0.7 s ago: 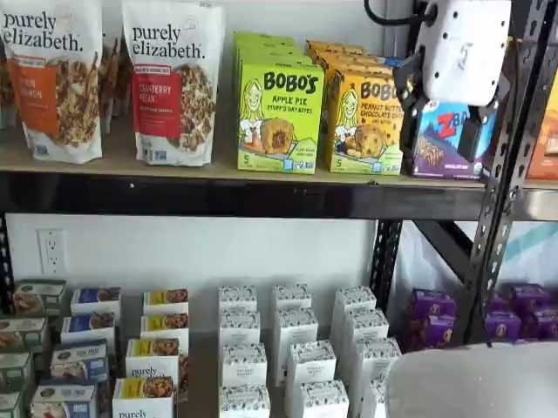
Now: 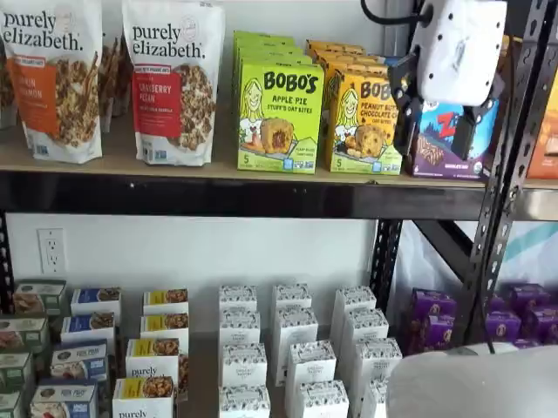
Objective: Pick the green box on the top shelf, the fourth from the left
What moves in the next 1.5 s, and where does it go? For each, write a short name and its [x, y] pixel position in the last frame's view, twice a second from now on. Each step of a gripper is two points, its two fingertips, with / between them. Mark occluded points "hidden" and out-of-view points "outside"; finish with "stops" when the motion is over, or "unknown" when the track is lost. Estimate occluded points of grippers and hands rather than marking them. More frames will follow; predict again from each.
white gripper with black fingers: [400, 153]/[459, 159] [378, 148]/[435, 152] [354, 138]/[409, 142] [330, 127]/[384, 132]

